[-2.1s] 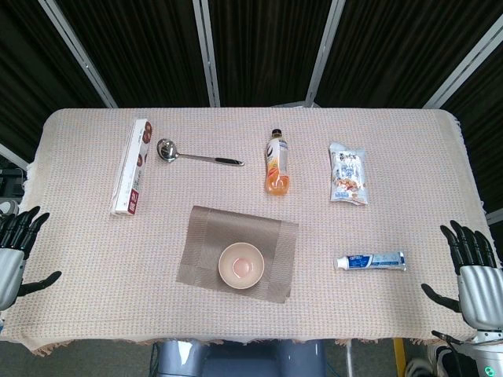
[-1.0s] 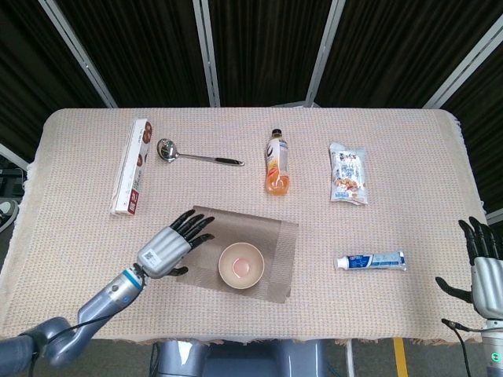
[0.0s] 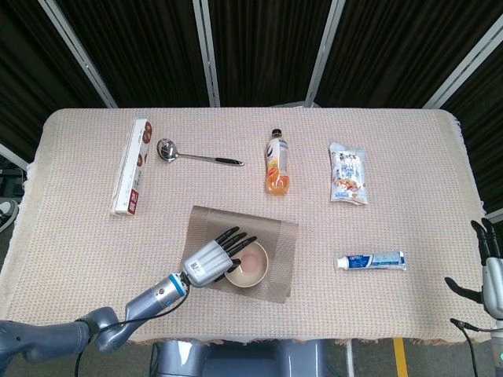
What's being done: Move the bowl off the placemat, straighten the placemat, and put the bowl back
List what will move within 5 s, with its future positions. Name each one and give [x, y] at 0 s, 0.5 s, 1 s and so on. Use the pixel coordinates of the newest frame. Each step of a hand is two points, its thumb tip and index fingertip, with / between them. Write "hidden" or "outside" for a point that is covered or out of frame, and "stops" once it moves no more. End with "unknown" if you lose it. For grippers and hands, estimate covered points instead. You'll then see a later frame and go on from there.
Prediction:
beige bowl: [245, 264] [217, 231] [171, 193] [158, 196] stops
left hand: [227, 271]/[240, 262] [198, 242]/[205, 235] [156, 211]/[159, 205] [147, 217]/[151, 207] [159, 227]/[173, 195] [176, 267]/[196, 238] [178, 280]/[198, 255] [177, 283]/[196, 260] [179, 282]/[196, 261] [182, 277]/[195, 263] [184, 276]/[192, 268]
right hand: [446, 278]/[472, 221] [443, 279]/[468, 222] [439, 280]/[462, 222] stops

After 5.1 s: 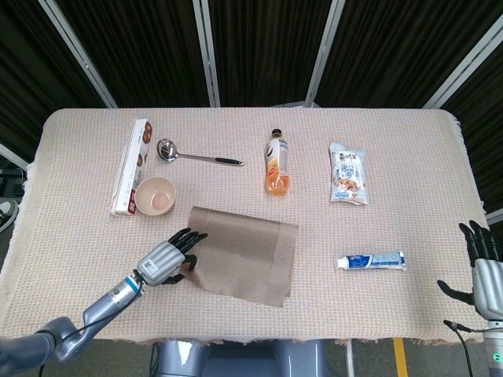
brown woven placemat: [239, 255] [240, 251] [242, 235] [244, 220] stops
left hand: [184, 276]/[191, 269] [204, 235]/[208, 230] [209, 189]/[210, 182] [207, 157]/[207, 147] [198, 156]/[185, 122] [149, 177]/[128, 125] [76, 214]/[53, 155] [65, 235]/[45, 177] stops
right hand: [438, 281]/[460, 224] [439, 280]/[462, 223] [441, 280]/[464, 223] [442, 280]/[465, 224] [440, 281]/[462, 225] [415, 284]/[426, 227] [376, 290]/[368, 232] [328, 304]/[298, 257] [307, 306]/[271, 268] [297, 300]/[262, 263] [286, 297]/[252, 261]

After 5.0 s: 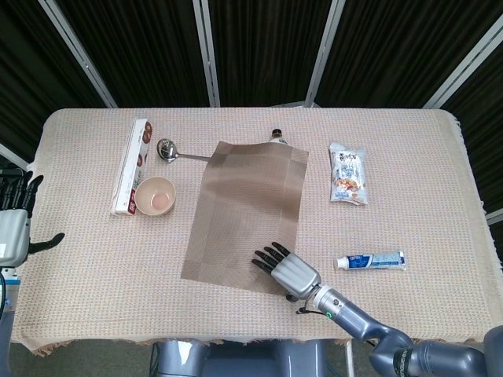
brown woven placemat: [245, 218] [245, 218] [245, 215] [254, 228] [269, 248] [307, 243] [306, 224] stops
left hand: [64, 234]/[42, 176] [64, 234]/[42, 177] [64, 236]/[44, 177] [66, 238]/[47, 179] [69, 240]/[50, 182] [71, 240]/[55, 183] [70, 241]/[53, 184] [99, 239]/[95, 184] [131, 236]/[140, 185] [185, 235]/[205, 197] [207, 245]/[223, 222]
right hand: [286, 297]/[252, 261] [281, 291]/[249, 253] [283, 280]/[259, 255] [285, 281]/[274, 271] [310, 295]/[299, 289] [366, 261]/[357, 254] [358, 222]/[350, 216] [387, 235]/[389, 201] [412, 251]/[424, 192] [411, 284]/[430, 226] [409, 286]/[428, 227]

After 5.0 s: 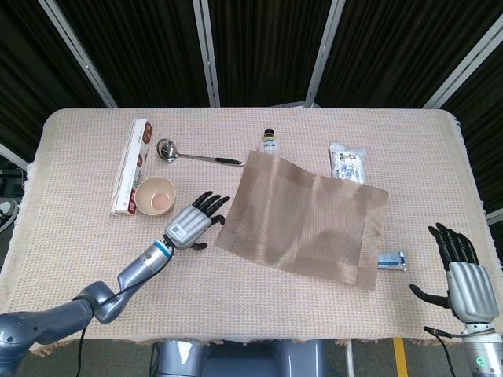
brown woven placemat: [303, 222] [303, 222] [303, 222] [304, 222] [305, 222] [306, 222] [306, 222] [308, 224] [309, 231] [287, 245] [270, 254]
left hand: [207, 245]/[223, 222] [212, 246]/[228, 225] [216, 244]/[232, 226] [219, 242]/[235, 225] [222, 241]/[236, 227] [226, 242]/[237, 231] [227, 242]/[233, 237] [229, 250]/[233, 245] [232, 271]/[237, 267] [201, 280]/[206, 275] [182, 287]/[187, 283]

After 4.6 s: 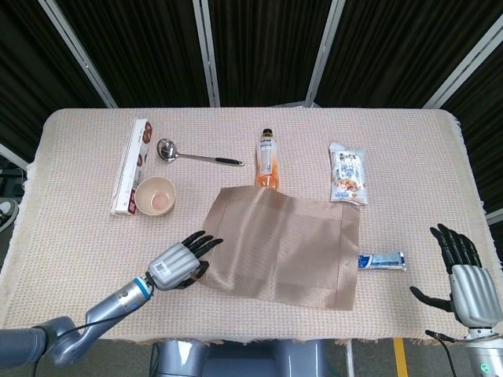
brown woven placemat: [282, 248] [267, 255] [259, 262] [250, 267] [244, 271] stops
left hand: [194, 280]/[199, 276] [179, 289]/[184, 284] [172, 302]/[177, 297] [165, 312]/[170, 307] [160, 319]/[164, 314] [158, 321]/[163, 317] [151, 332]/[180, 293] [137, 277]/[158, 225] [141, 225]/[151, 193] [146, 212]/[152, 196] [148, 209]/[151, 203]

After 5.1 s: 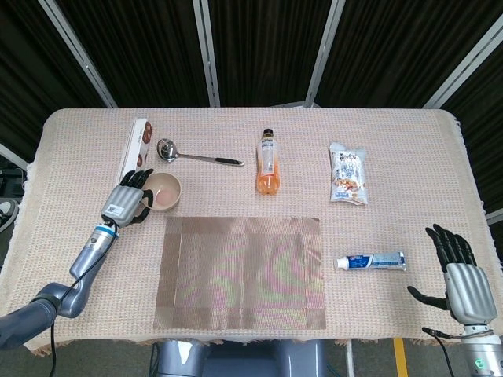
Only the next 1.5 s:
beige bowl: [161, 192] [191, 199] [238, 249] [244, 266]
left hand: [149, 209]/[150, 205] [175, 217]/[178, 213] [216, 262]/[220, 258] [222, 277]/[226, 274]

